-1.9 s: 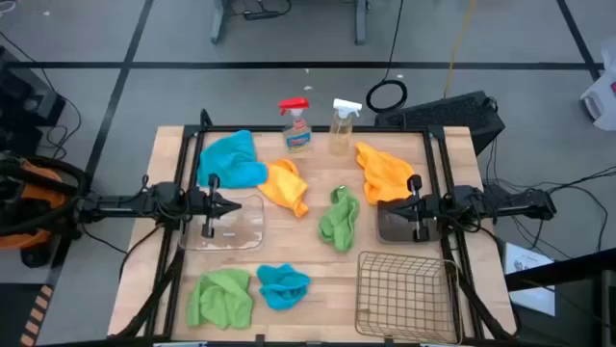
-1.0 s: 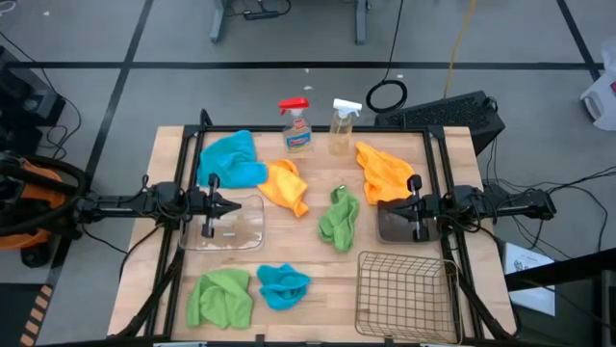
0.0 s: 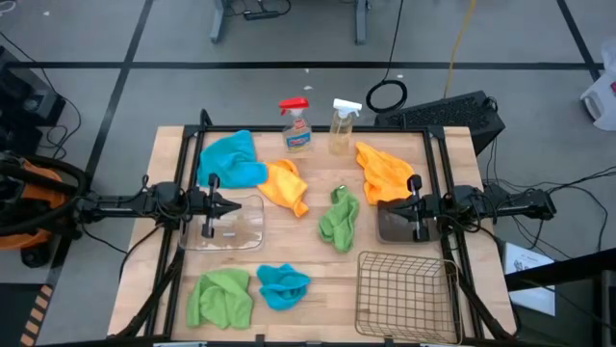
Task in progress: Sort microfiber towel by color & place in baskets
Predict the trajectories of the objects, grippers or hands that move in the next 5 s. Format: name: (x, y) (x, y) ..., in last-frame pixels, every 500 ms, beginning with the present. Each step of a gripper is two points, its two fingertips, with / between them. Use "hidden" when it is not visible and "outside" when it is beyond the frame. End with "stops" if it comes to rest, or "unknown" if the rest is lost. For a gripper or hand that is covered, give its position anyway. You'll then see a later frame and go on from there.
robot's left gripper: (241, 207)/(241, 207) (241, 207)/(241, 207) (241, 207)/(241, 207) (241, 207)/(241, 207) (241, 206)/(241, 206) (241, 205)/(241, 205) (241, 205)/(241, 205) (241, 205)/(241, 205) (241, 205)/(241, 205) (241, 202)/(241, 202) (228, 190)/(228, 191)
robot's right gripper: (387, 209)/(387, 209) (387, 209)/(387, 209) (387, 209)/(387, 209) (387, 208)/(387, 208) (387, 207)/(387, 207) (390, 203)/(390, 203) (399, 189)/(399, 189) (390, 179)/(390, 179) (371, 187)/(371, 187) (354, 194)/(354, 194) (344, 198)/(344, 198)

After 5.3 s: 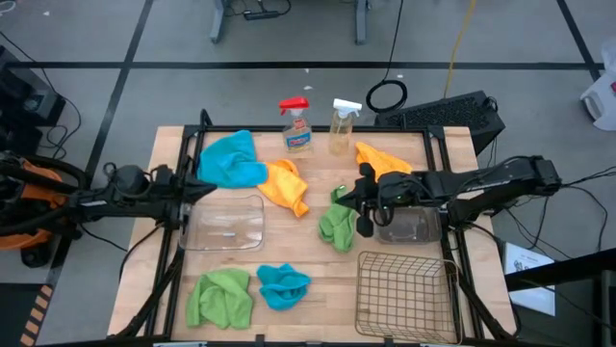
robot's left gripper: (217, 186)/(217, 186) (235, 182)/(235, 182) (263, 190)/(263, 196) (280, 203)/(280, 211) (278, 201)/(279, 209) (288, 201)/(289, 208) (300, 208)/(301, 215) (301, 208)/(302, 216) stops
robot's right gripper: (333, 202)/(333, 202) (313, 212)/(313, 212) (304, 218)/(304, 218) (303, 220)/(303, 220) (309, 223)/(309, 223) (331, 220)/(331, 218) (331, 225)/(334, 212) (331, 224)/(336, 211) (328, 225)/(329, 222) stops

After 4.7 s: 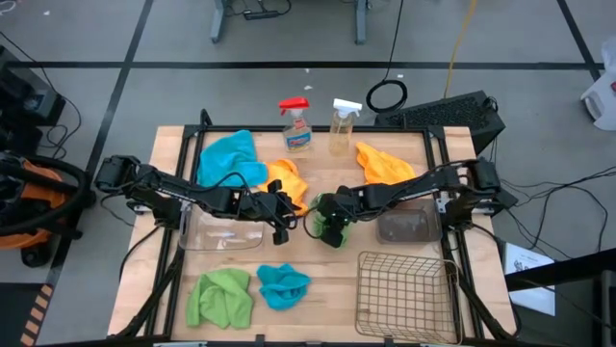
green microfiber towel: (330, 219) (338, 226) (343, 229) (344, 226) (344, 222) (338, 225) (332, 227) (328, 226) (324, 226) (325, 232) (319, 237)
robot's left gripper: (301, 210)/(302, 217) (303, 215)/(304, 222) (313, 221)/(313, 229) (316, 215)/(317, 228) (317, 205)/(317, 232) (322, 218)/(321, 246) (325, 222)/(323, 250) (326, 214)/(325, 242) (326, 227)/(324, 244) (326, 235)/(325, 237) (321, 237)/(321, 238)
robot's right gripper: (324, 222)/(324, 221) (331, 223)/(331, 223) (346, 222)/(346, 222) (349, 217)/(349, 217) (345, 216)/(345, 216) (336, 219)/(336, 219) (330, 224)/(331, 224) (323, 220)/(323, 220) (319, 225)/(319, 224) (319, 228)/(320, 224) (329, 244)/(333, 228)

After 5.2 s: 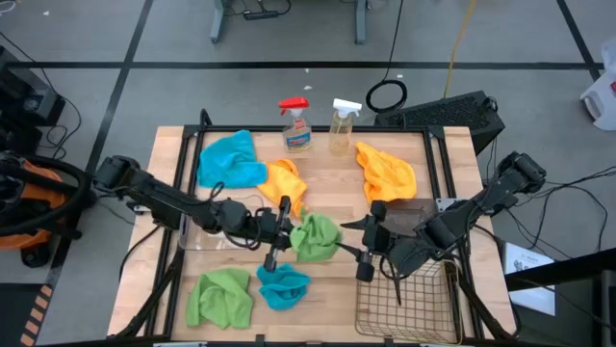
green microfiber towel: (315, 238) (295, 238) (261, 232) (234, 225) (218, 216) (226, 223) (229, 223) (232, 224) (235, 225) (238, 226) (240, 227)
robot's left gripper: (313, 239)/(312, 241) (291, 233)/(291, 234) (256, 226)/(256, 227) (228, 218)/(227, 219) (214, 212)/(214, 213) (221, 220)/(221, 221) (230, 226)/(230, 228) (224, 224)/(224, 225) (228, 218)/(228, 219) (234, 225)/(233, 226) (235, 229)/(234, 230)

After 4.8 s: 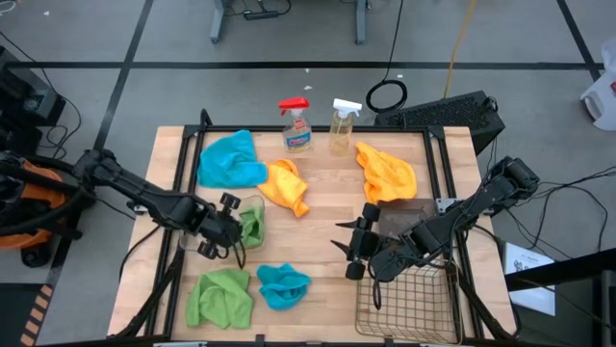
robot's left gripper: (235, 227)/(235, 229) (234, 229)/(234, 230) (233, 231)/(233, 232) (237, 234)/(237, 234) (242, 229)/(239, 233) (242, 223)/(239, 230) (226, 212)/(227, 226) (240, 223)/(240, 224) stops

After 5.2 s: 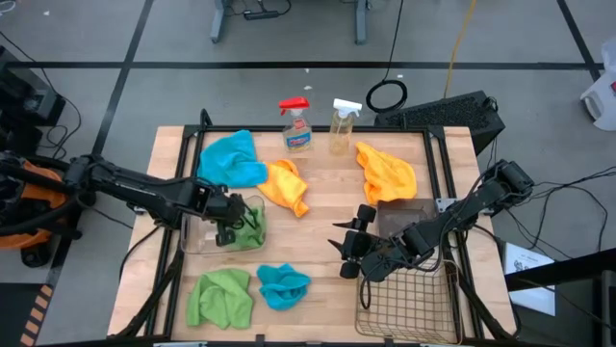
robot's left gripper: (236, 219)/(236, 219) (231, 217)/(231, 217) (237, 219)/(237, 224) (247, 221)/(247, 227) (249, 226)/(249, 227) (245, 218)/(245, 220) (237, 218)/(237, 220) (247, 206)/(248, 213) (250, 214)/(250, 214) (247, 209)/(247, 212) (239, 241)/(239, 245)

